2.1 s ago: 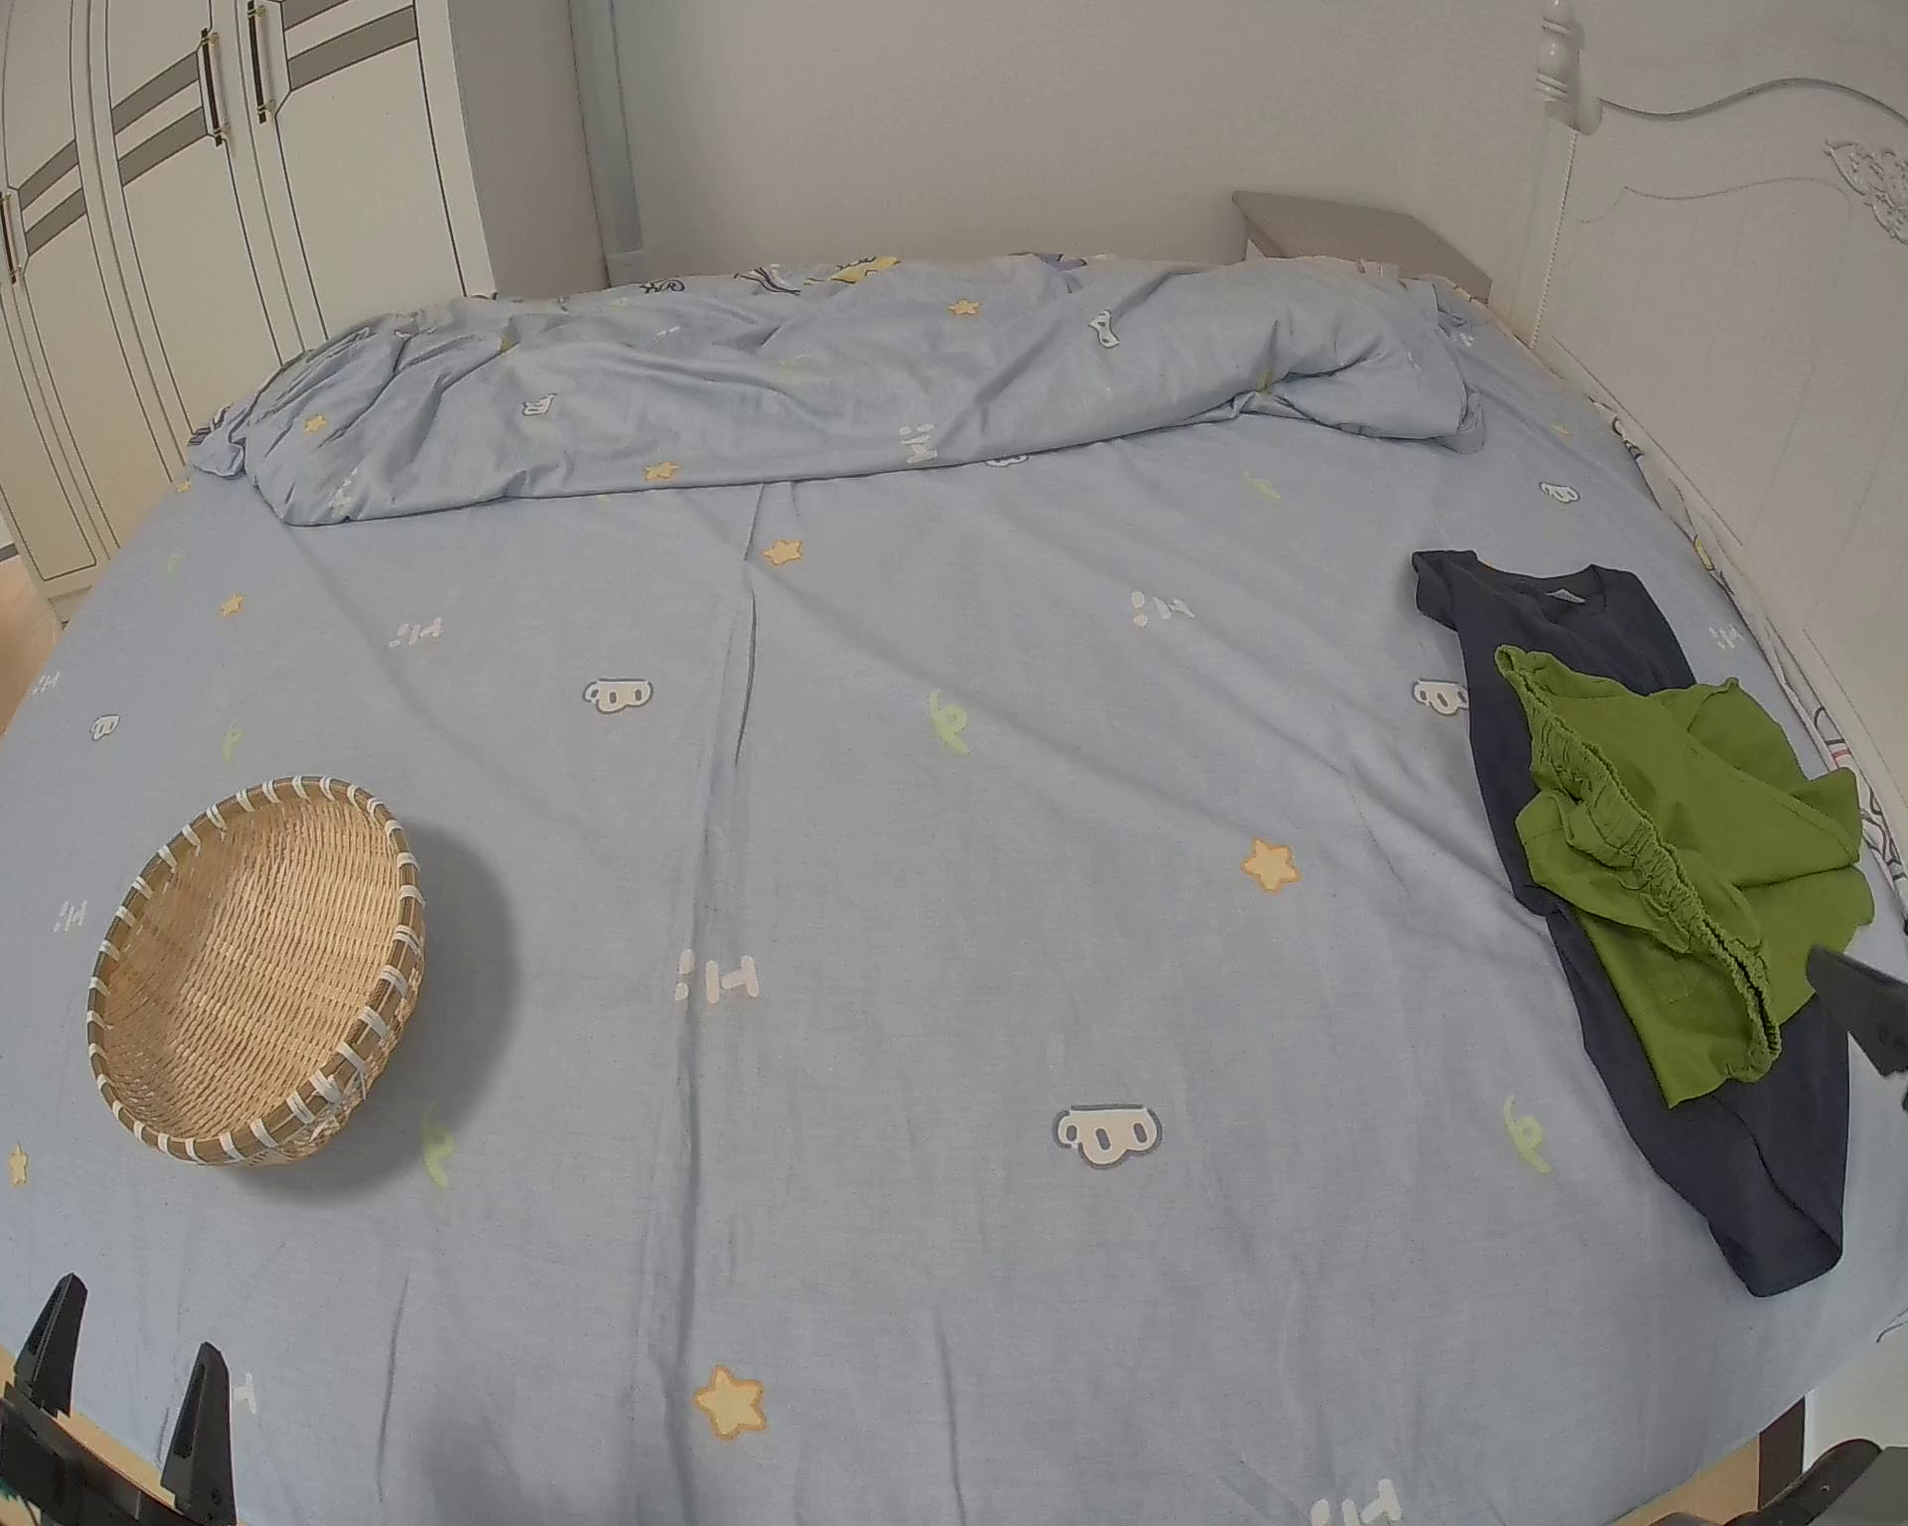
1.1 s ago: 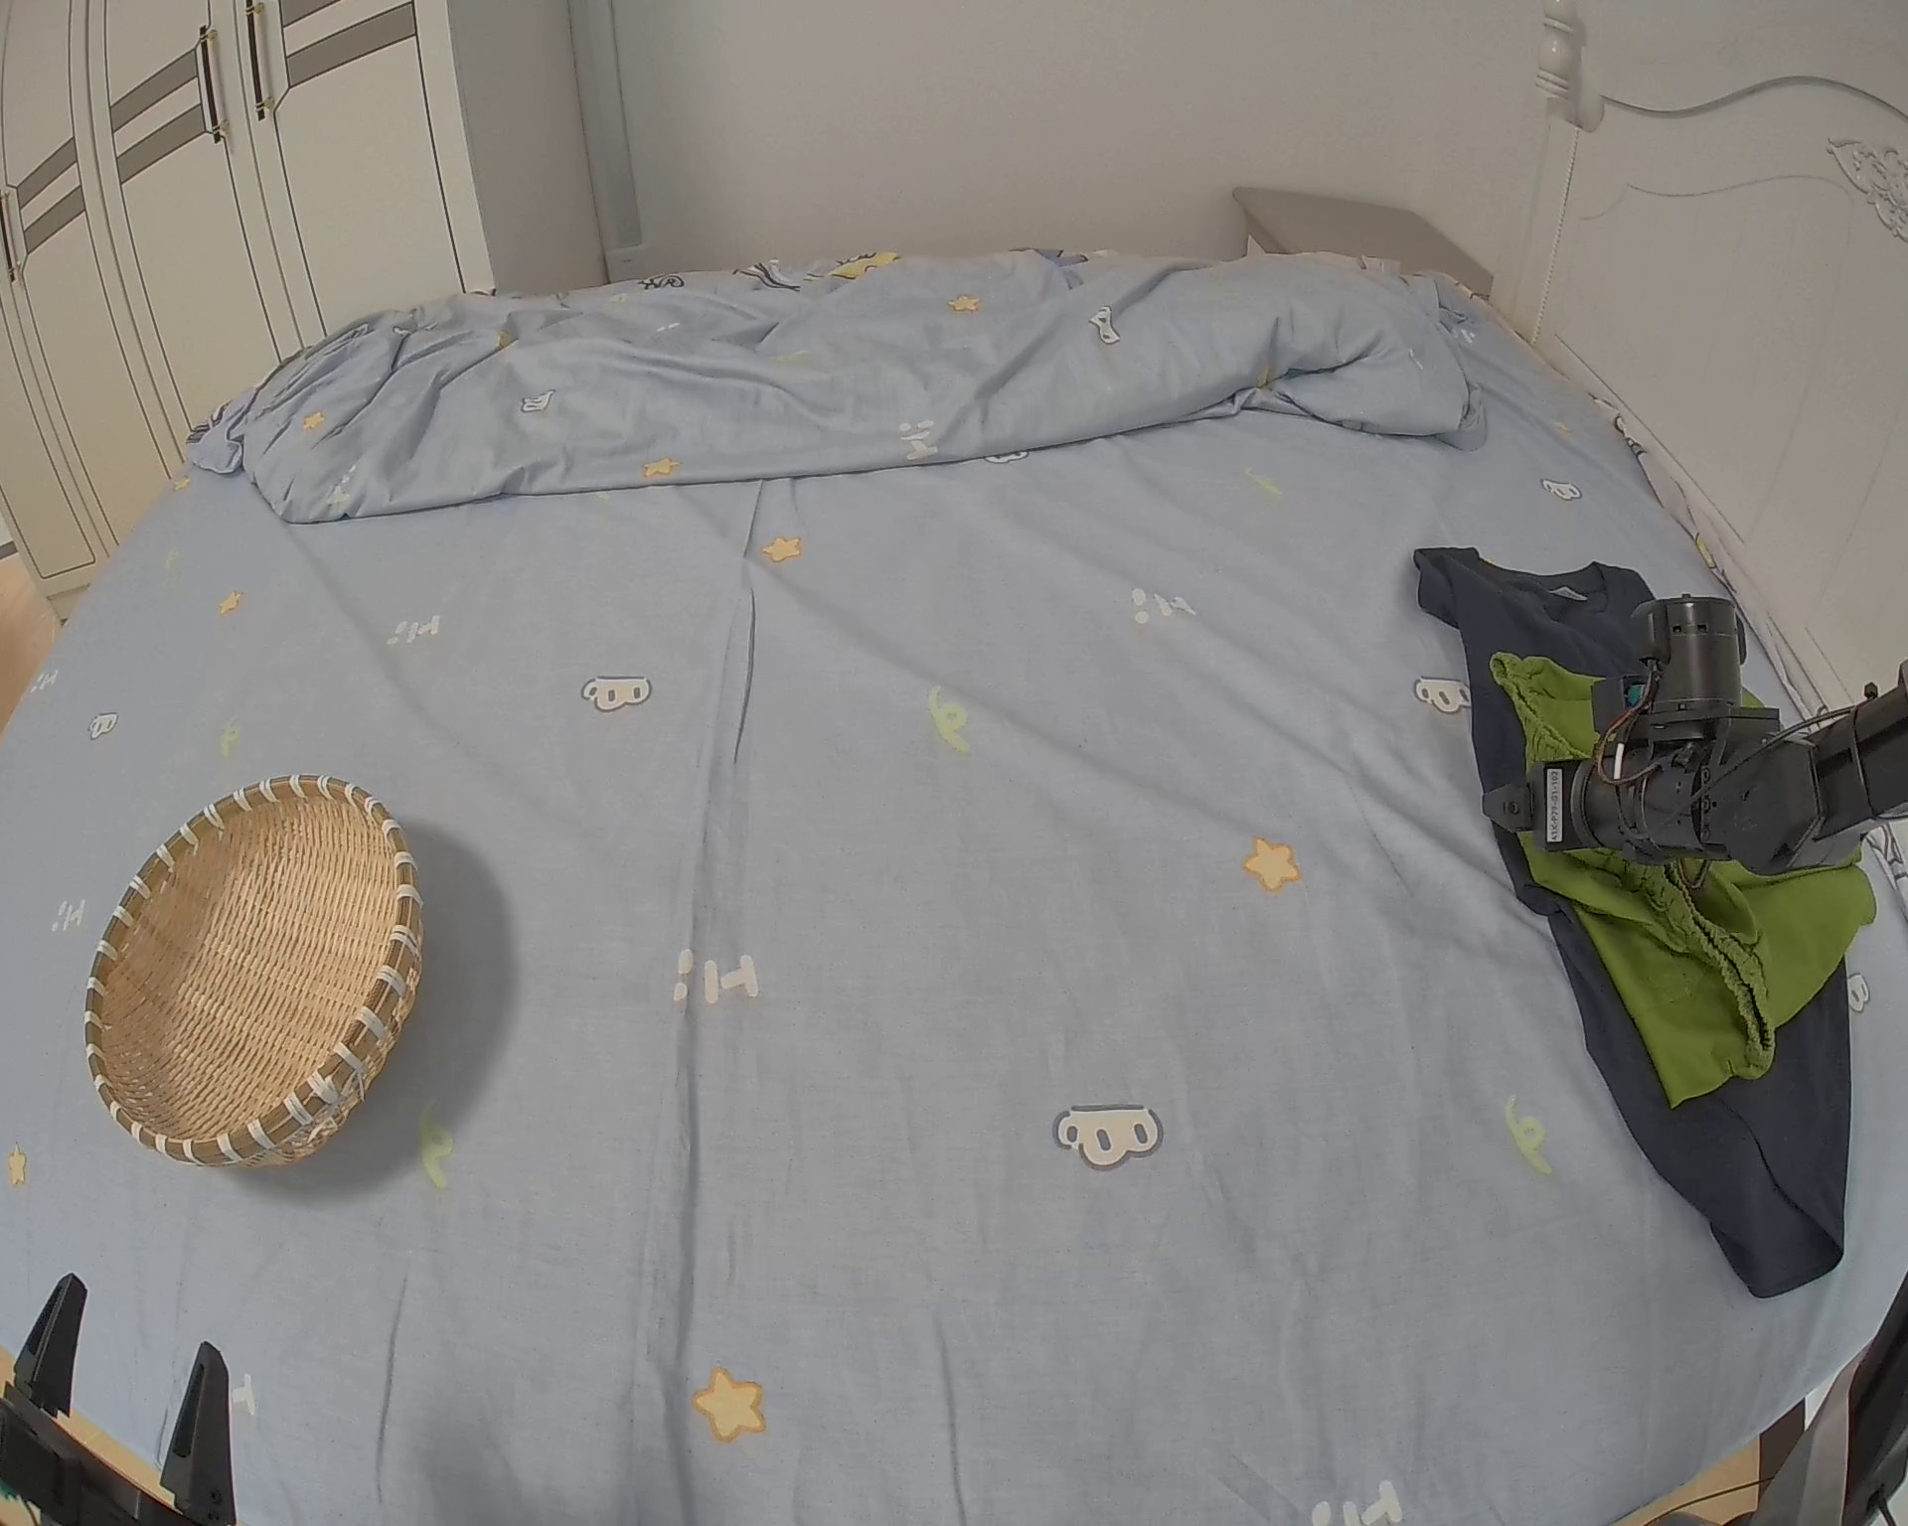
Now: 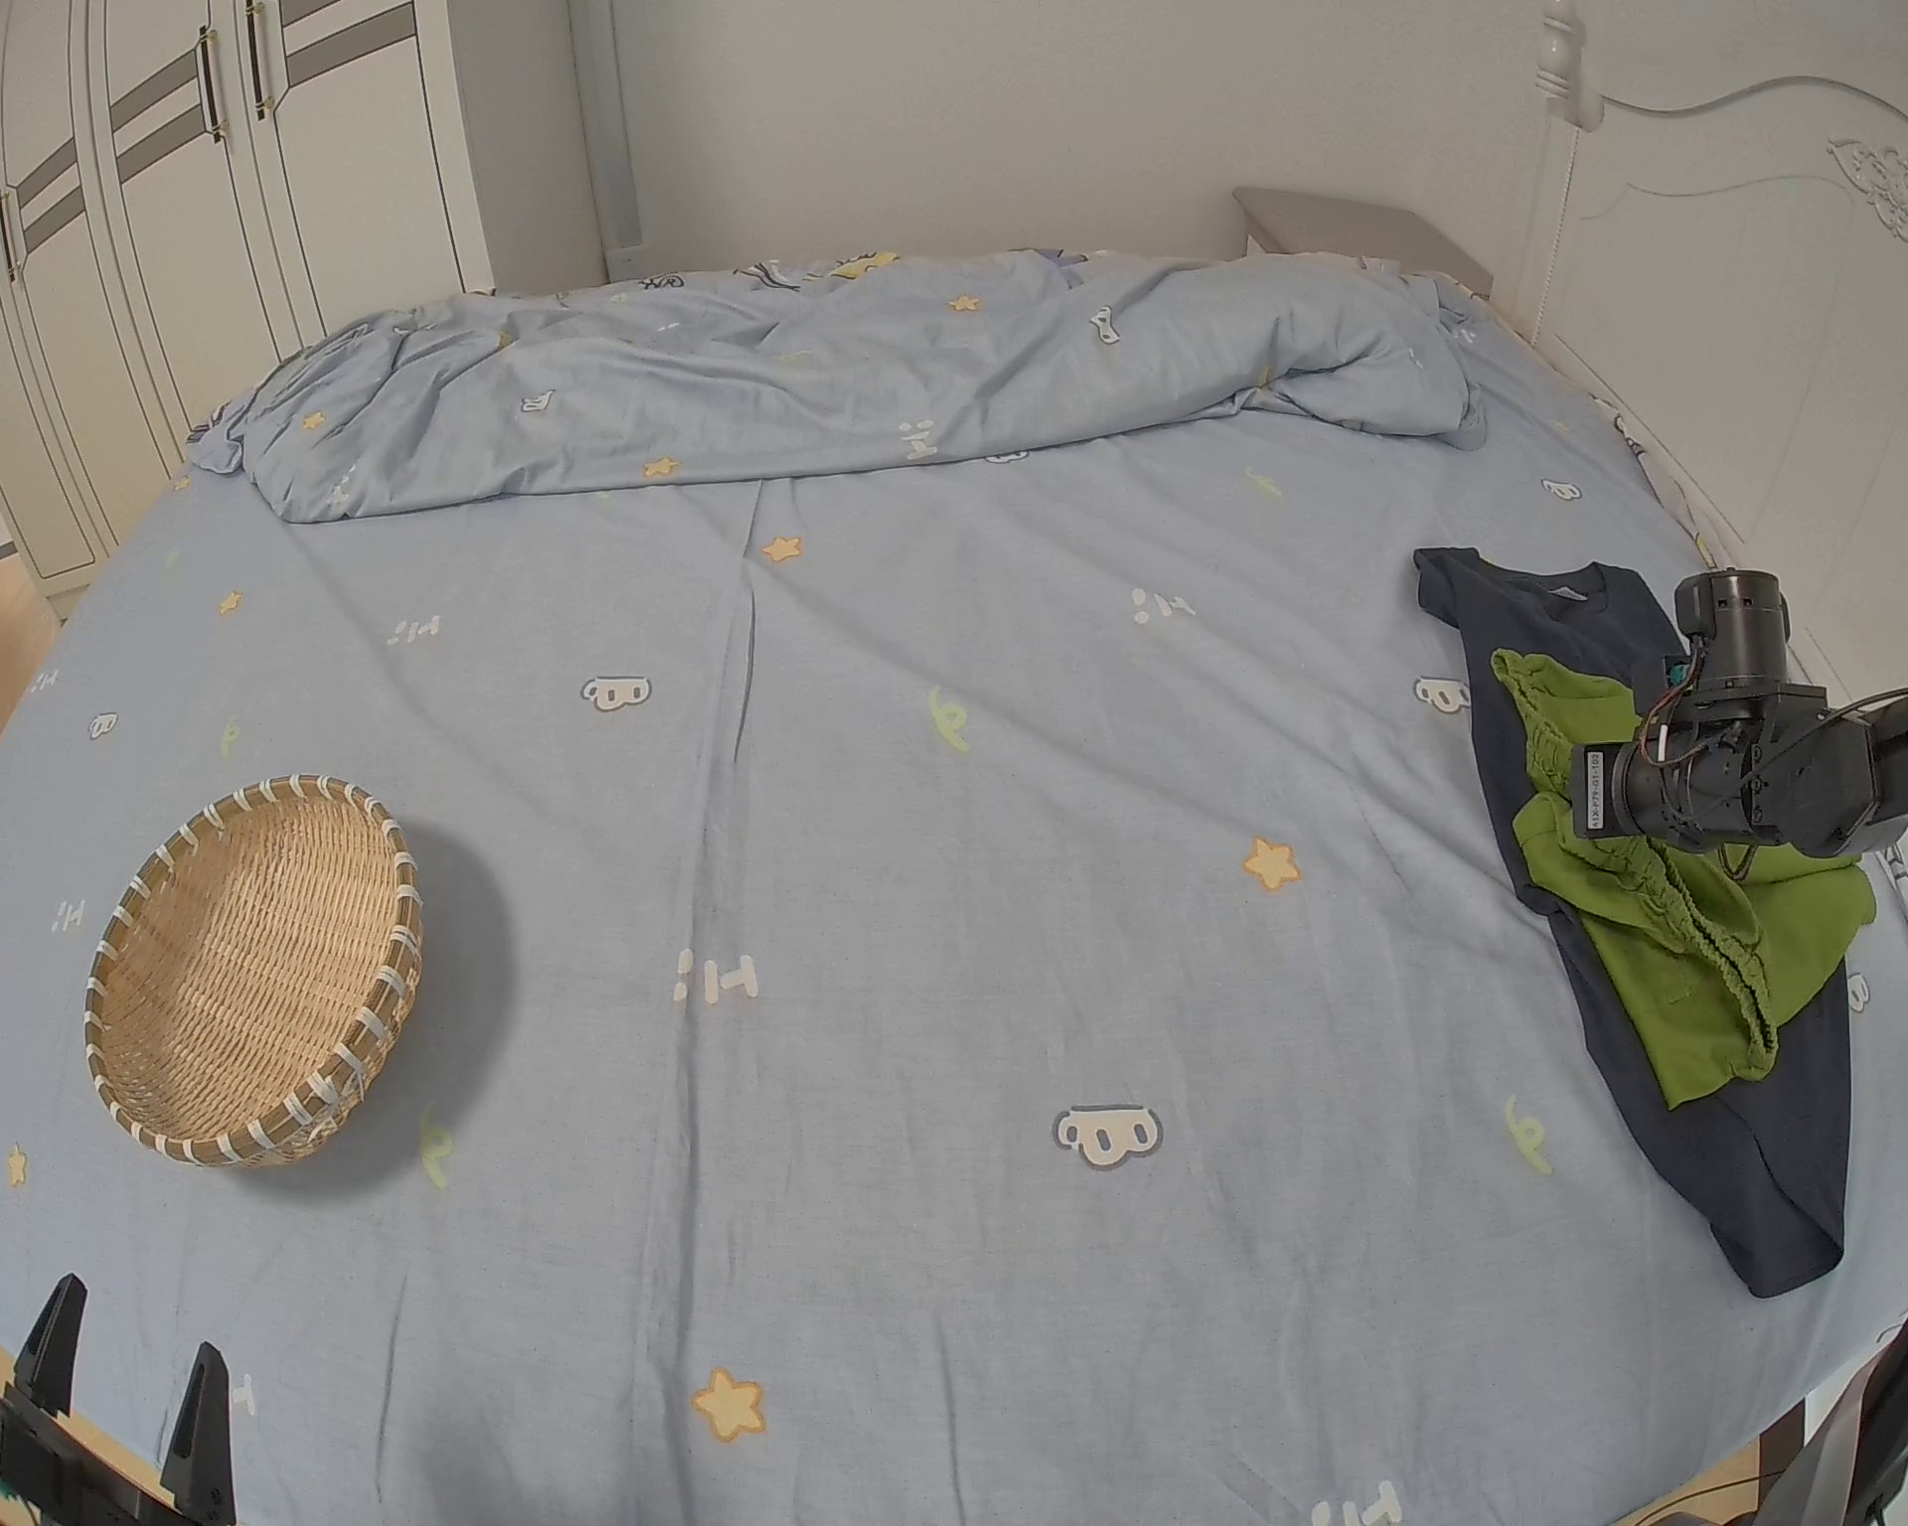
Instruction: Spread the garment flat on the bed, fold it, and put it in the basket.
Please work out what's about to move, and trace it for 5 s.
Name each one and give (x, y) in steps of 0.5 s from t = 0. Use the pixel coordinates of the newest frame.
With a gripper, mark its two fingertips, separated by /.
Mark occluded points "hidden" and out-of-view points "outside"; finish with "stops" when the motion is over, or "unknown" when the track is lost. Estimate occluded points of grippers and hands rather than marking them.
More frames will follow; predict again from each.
green shorts: (1690, 864) (1683, 868) (1539, 929) (1337, 969) (1185, 974) (1145, 998) (1105, 1023) (1073, 1043) stops
robot's left gripper: (78, 1272)/(211, 1343) (78, 1272)/(211, 1343) (78, 1272)/(211, 1343) (78, 1272)/(211, 1343) (78, 1272)/(211, 1343) (78, 1272)/(211, 1343) (78, 1272)/(212, 1344) outside/(11, 1224) (230, 1077)/(316, 1128) (567, 1171)/(681, 1225) (658, 1183)/(769, 1228)
robot's right gripper: (1575, 787)/(1596, 786) (1568, 824)/(1582, 823) (1334, 776)/(1352, 776) (1019, 648)/(1046, 652) (841, 636)/(868, 639) (705, 746)/(830, 742) (714, 935)/(919, 896) (930, 849)/(1117, 836) (1277, 857)/(1414, 874) (1403, 904)/(1518, 926) (1430, 913)/(1539, 937)

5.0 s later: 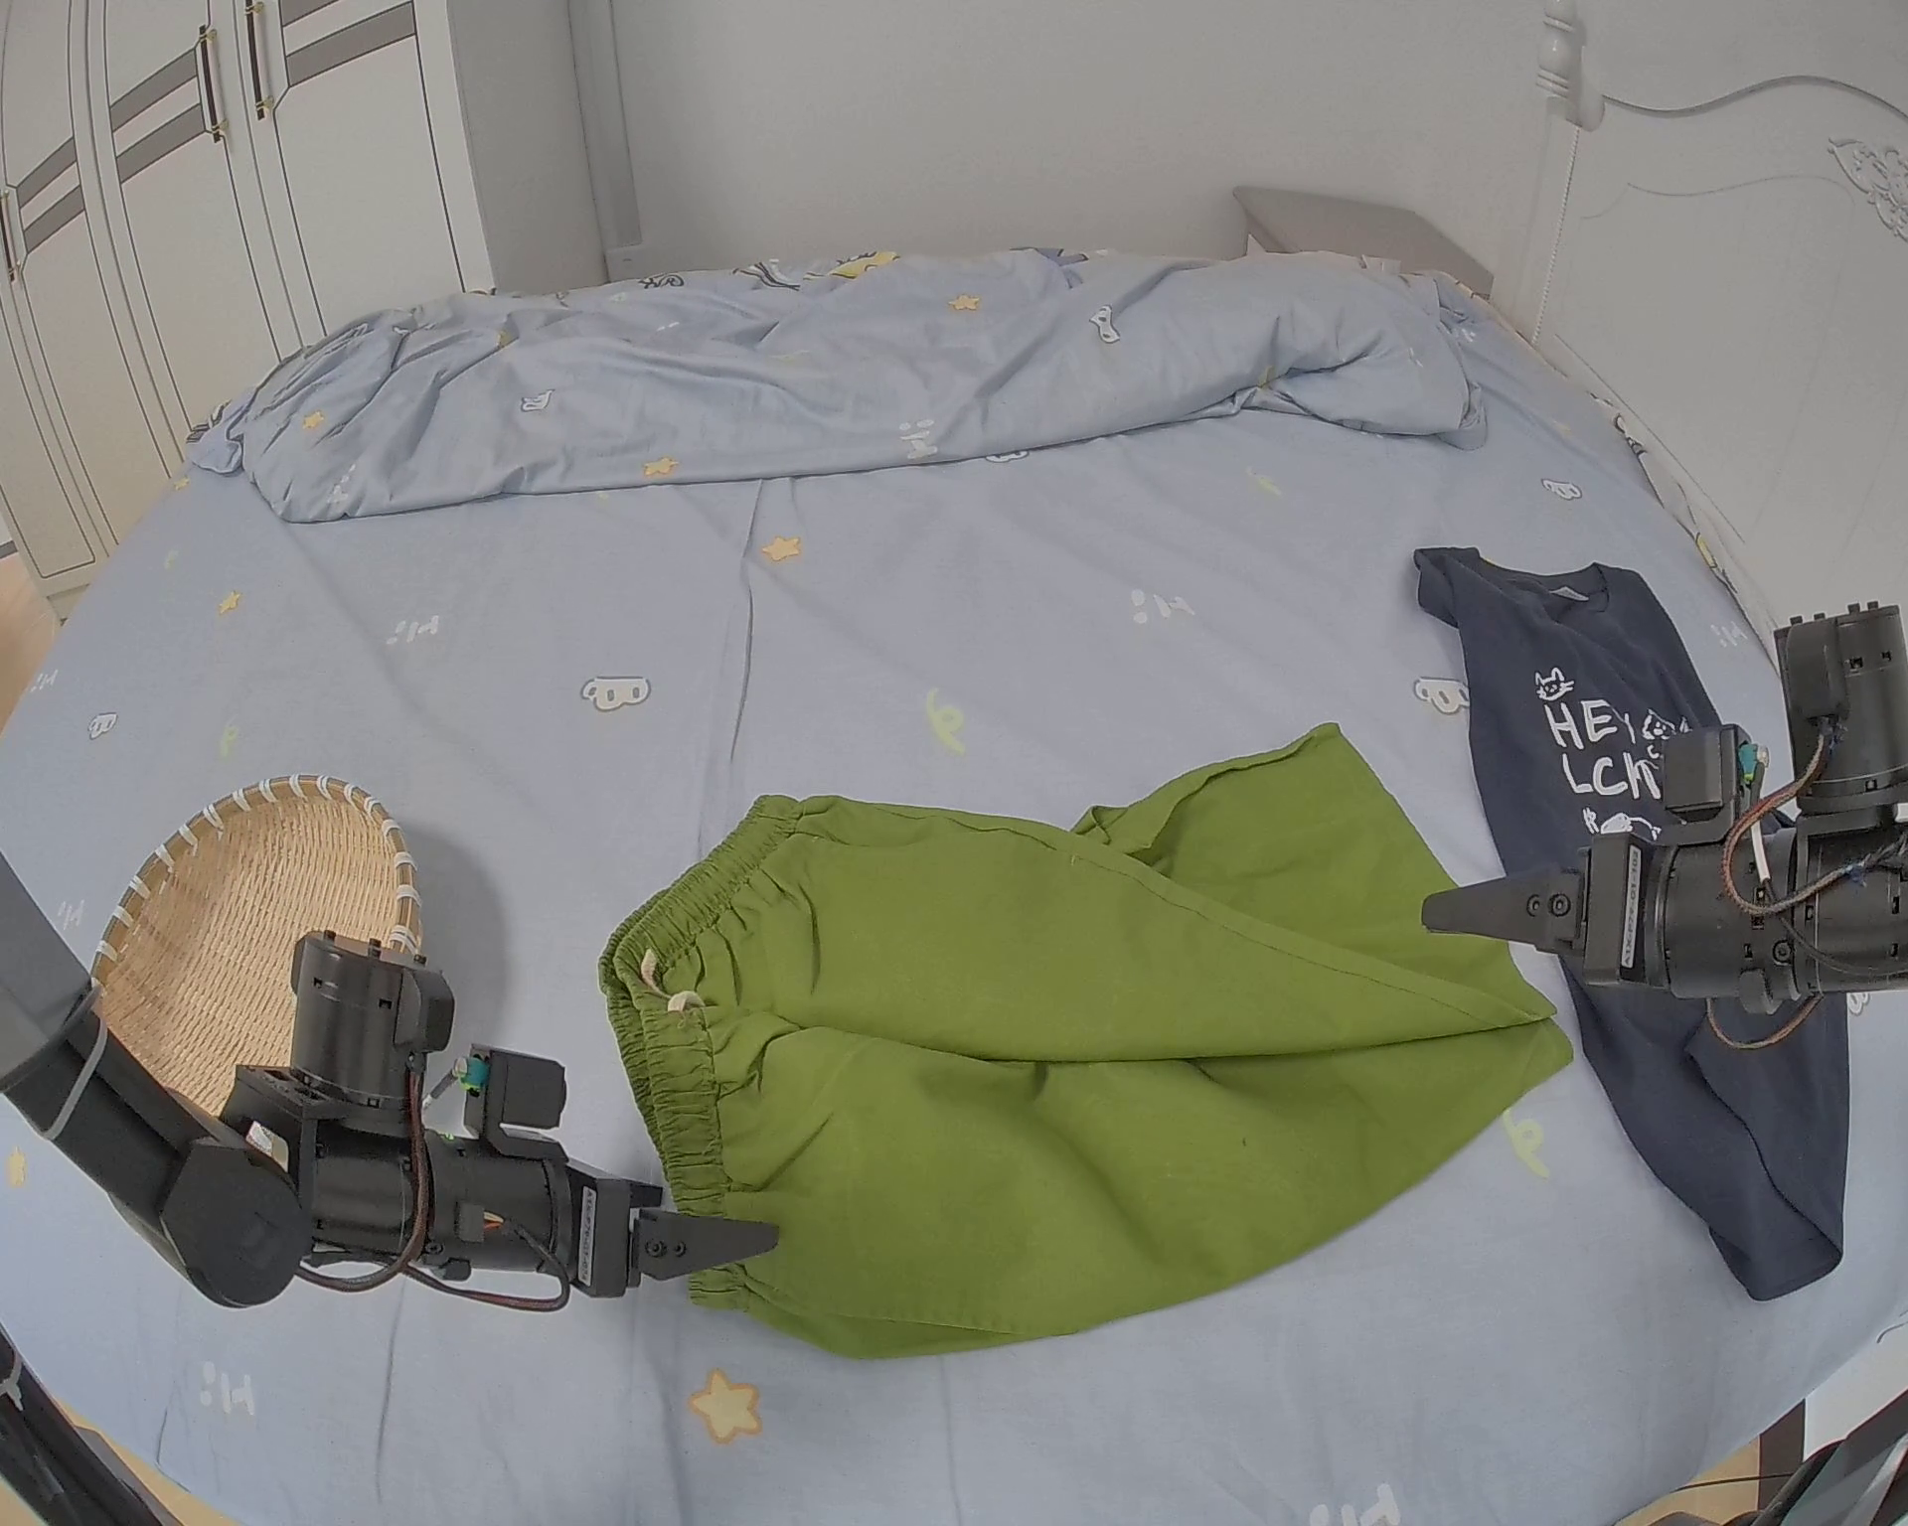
green shorts: (1073, 1043) (1073, 1043) (1073, 1043) (1076, 1043) (1079, 1043) (1057, 1047) (1029, 1053) (1000, 1058) stops
robot's left gripper: (658, 1183)/(769, 1228) (688, 1090)/(800, 1120) (702, 1204)/(815, 1243) (693, 1226)/(805, 1270) (722, 1238)/(787, 1263) (691, 1274)/(699, 1277) (543, 1256)/(551, 1258) (522, 1222)/(530, 1223) stops
robot's right gripper: (1430, 913)/(1539, 937) (1429, 916)/(1538, 939) (1423, 924)/(1533, 947) (1421, 931)/(1531, 952) (1421, 933)/(1532, 953) (1422, 936)/(1533, 955) (1438, 1011)/(1540, 1042) (1452, 1089)/(1523, 1110) (1441, 1115)/(1503, 1132) (1406, 1142)/(1463, 1148) (1410, 1153)/(1460, 1159)

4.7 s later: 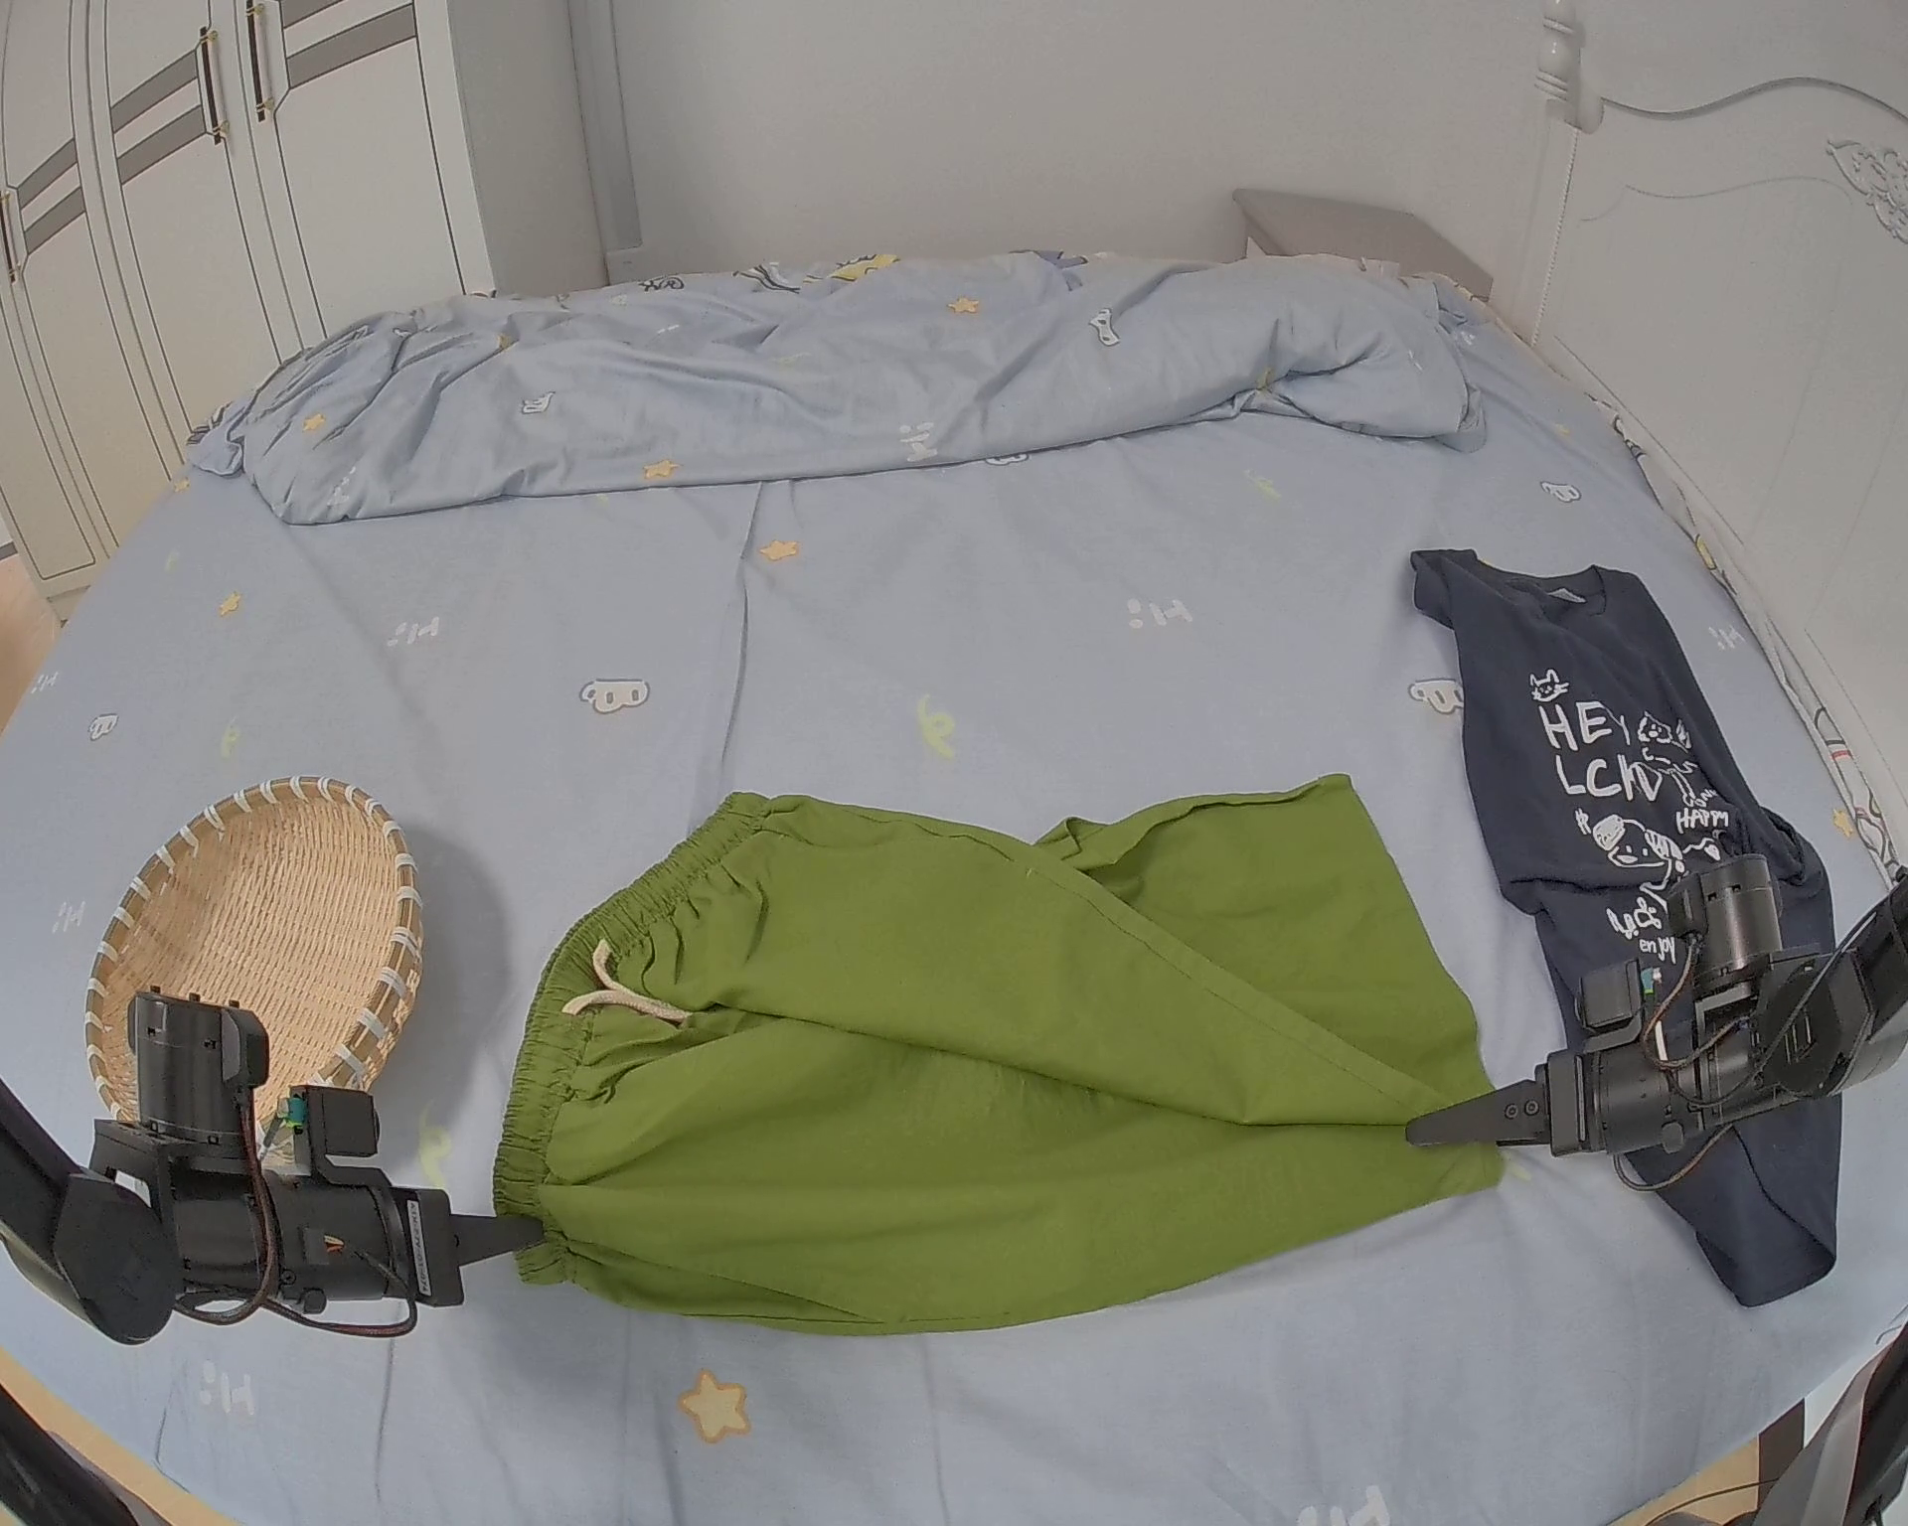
green shorts: (999, 1058) (999, 1060) (999, 1061) (996, 1082) (999, 1163) (1001, 1229) stops
robot's left gripper: (526, 1220)/(534, 1221) (526, 1220)/(534, 1221) (523, 1222)/(531, 1223) (509, 1276)/(517, 1277) (458, 1374)/(466, 1377) (455, 1398)/(473, 1405) (393, 1320)/(497, 1348) (407, 916)/(507, 875) (565, 862)/(679, 836) (645, 944)/(764, 925) (715, 979)/(725, 978)
robot's right gripper: (1406, 1148)/(1463, 1153) (1414, 1154)/(1458, 1159) (1437, 1162)/(1441, 1162) (1474, 1177)/(1479, 1177) (1507, 1324)/(1513, 1323) (1506, 1372)/(1519, 1369) (1493, 1338)/(1564, 1321) (1558, 1086)/(1624, 1079) (1532, 1028)/(1599, 1021) (1522, 1040)/(1588, 1035) (1517, 1044)/(1585, 1040)

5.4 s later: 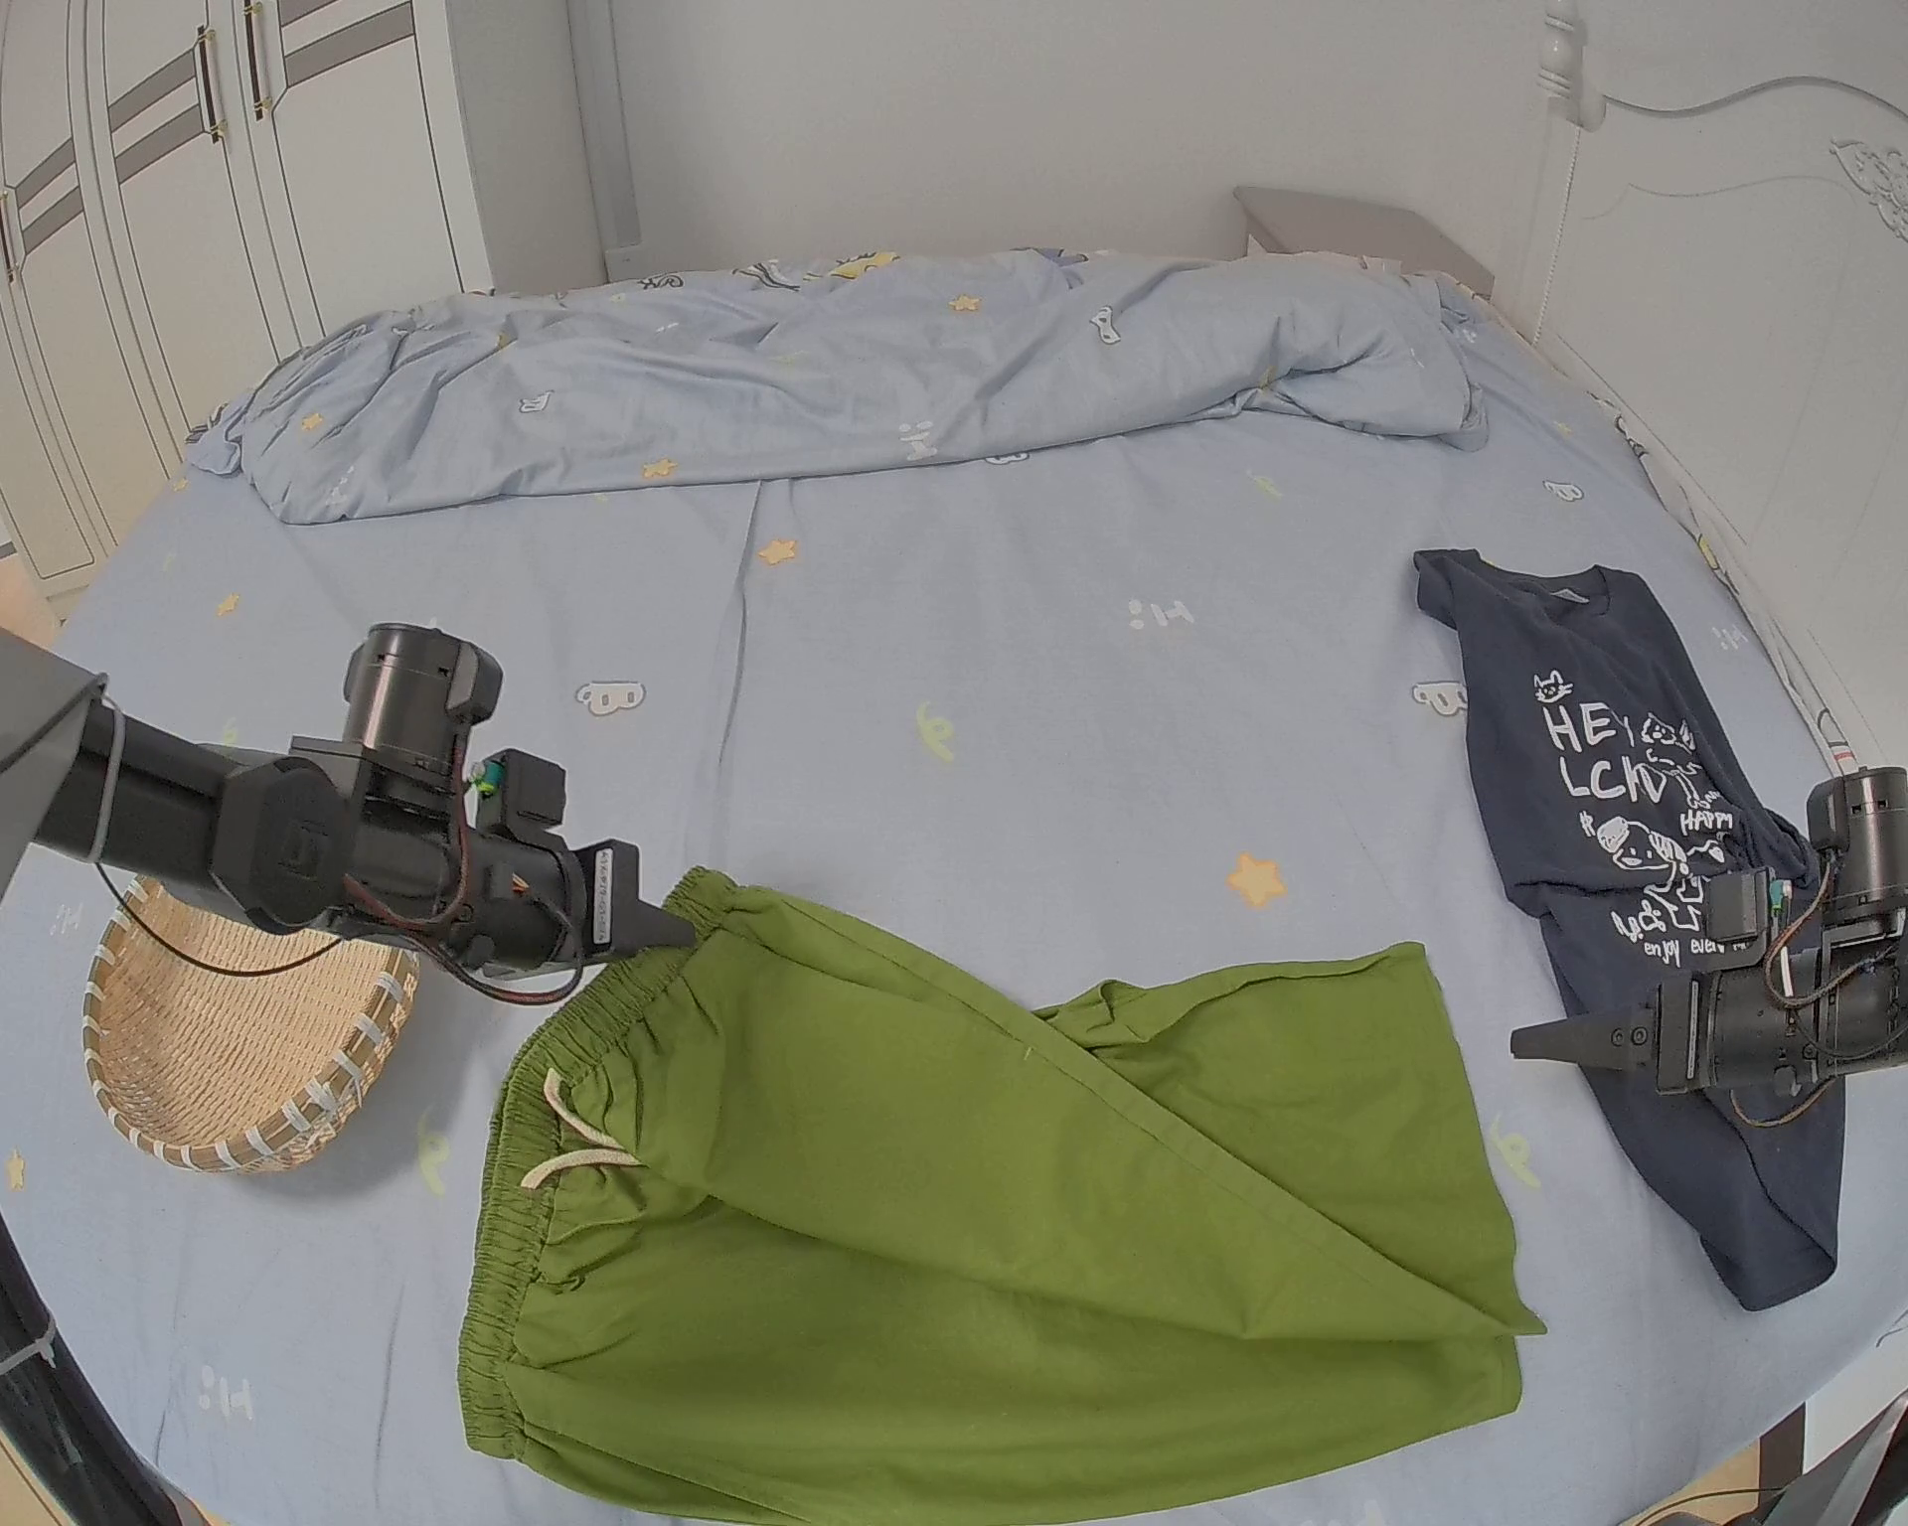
green shorts: (990, 1225) (966, 1192) (966, 1192) (966, 1190) (967, 1180) (975, 1126) (983, 1061) (980, 1048) (979, 1059) (981, 1079) (981, 1079)
robot's left gripper: (675, 929)/(687, 927) (589, 865)/(600, 862) (592, 869)/(603, 866) (592, 868)/(603, 864) (579, 862)/(590, 858) (537, 811)/(547, 807) (518, 765)/(529, 761) (518, 760)/(527, 756) (523, 759)/(533, 756) (501, 767)/(603, 733) (484, 881)/(587, 841)
robot's right gripper: (1516, 1045)/(1584, 1041) (1498, 1118)/(1566, 1112) (1448, 1182)/(1519, 1172) (1457, 1167)/(1463, 1166) (1476, 1092)/(1482, 1091) (1448, 737)/(1456, 738) (1394, 625)/(1403, 625) (1330, 613)/(1340, 614) (1317, 611)/(1327, 611) (1259, 614)/(1373, 616) (1309, 672)/(1423, 695)

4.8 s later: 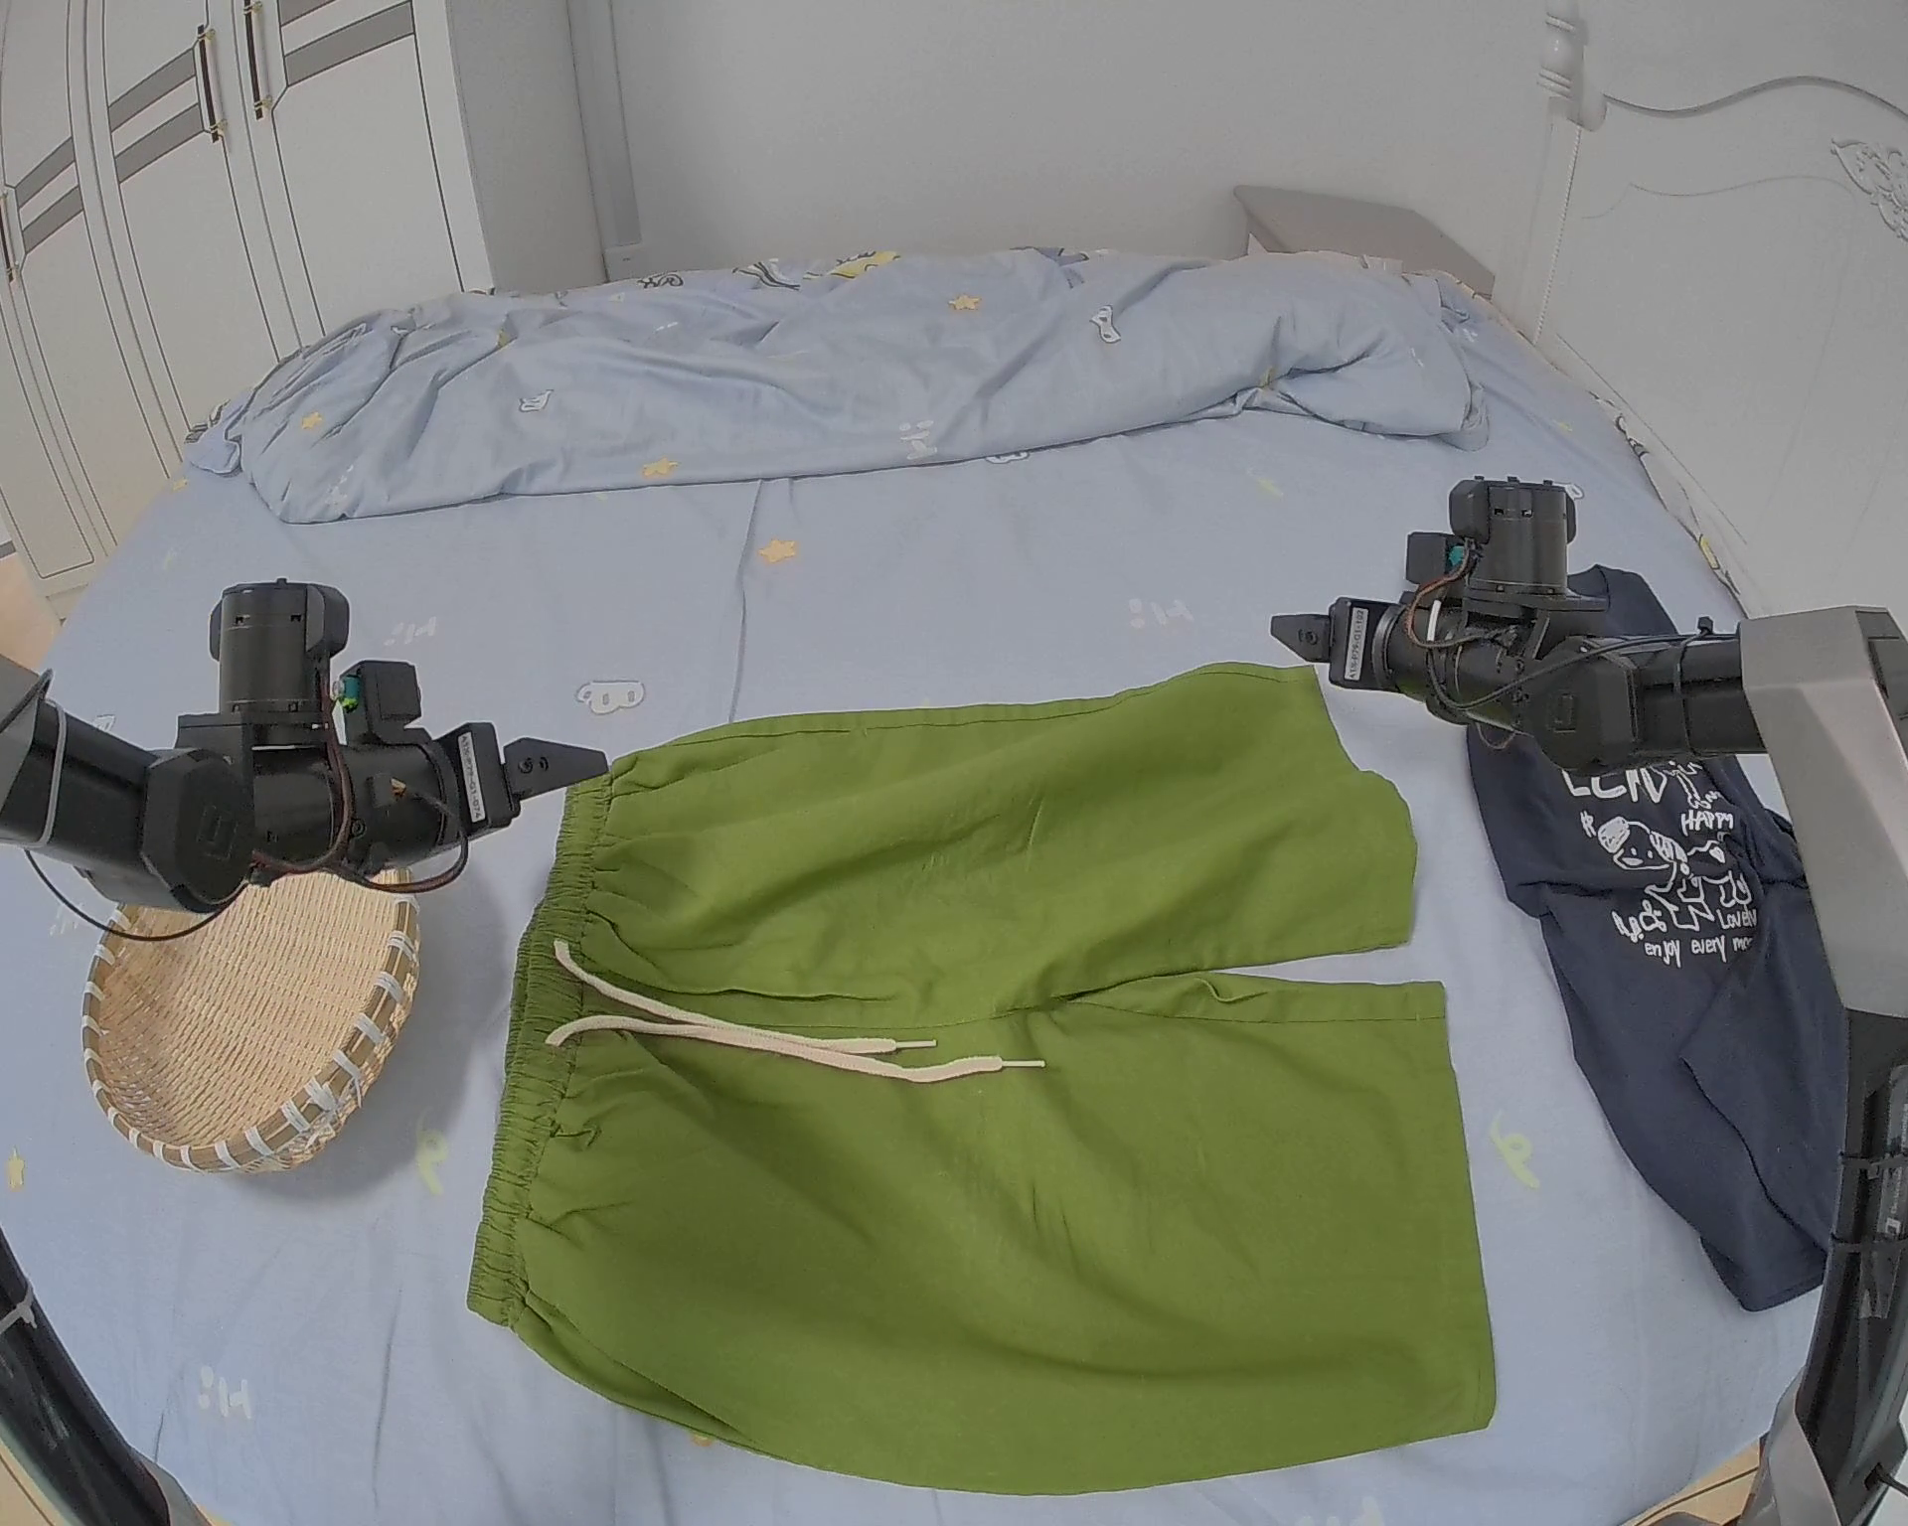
robot's left gripper: (495, 800)/(598, 761) (475, 1070)/(578, 1035) (494, 1192)/(587, 1167) (522, 1226)/(611, 1204) (501, 1275)/(590, 1265) (504, 1288)/(593, 1278) (521, 1300)/(529, 1299) (473, 1314)/(481, 1313) stops
robot's right gripper: (1280, 626)/(1393, 637) (1362, 778)/(1476, 813) (1442, 895)/(1552, 927) (1462, 887)/(1568, 919) (1453, 898)/(1561, 927) (1452, 900)/(1560, 929) (1455, 898)/(1563, 929) (1417, 1161)/(1516, 1162) (1401, 1361)/(1499, 1345) (1371, 1429)/(1462, 1412) (1431, 1404)/(1444, 1402)

